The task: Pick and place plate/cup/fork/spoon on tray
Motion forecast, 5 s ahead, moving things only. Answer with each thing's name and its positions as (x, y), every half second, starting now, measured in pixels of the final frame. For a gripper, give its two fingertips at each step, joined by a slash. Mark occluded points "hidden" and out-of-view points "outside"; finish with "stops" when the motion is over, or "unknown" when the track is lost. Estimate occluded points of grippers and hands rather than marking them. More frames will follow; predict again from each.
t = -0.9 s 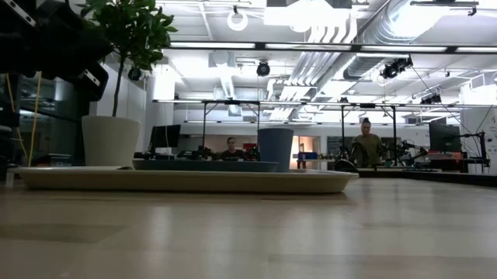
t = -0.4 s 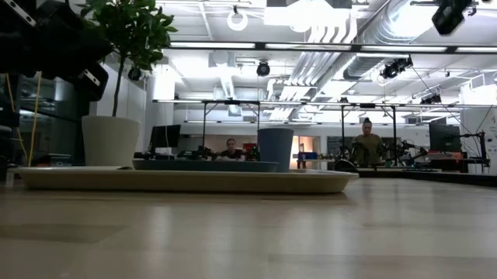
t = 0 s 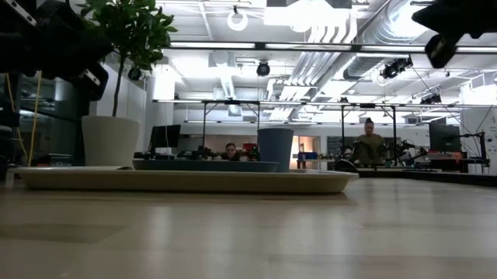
robot's right gripper: (414, 17)/(414, 17) (387, 55)/(387, 55) (384, 69)/(384, 69) stops

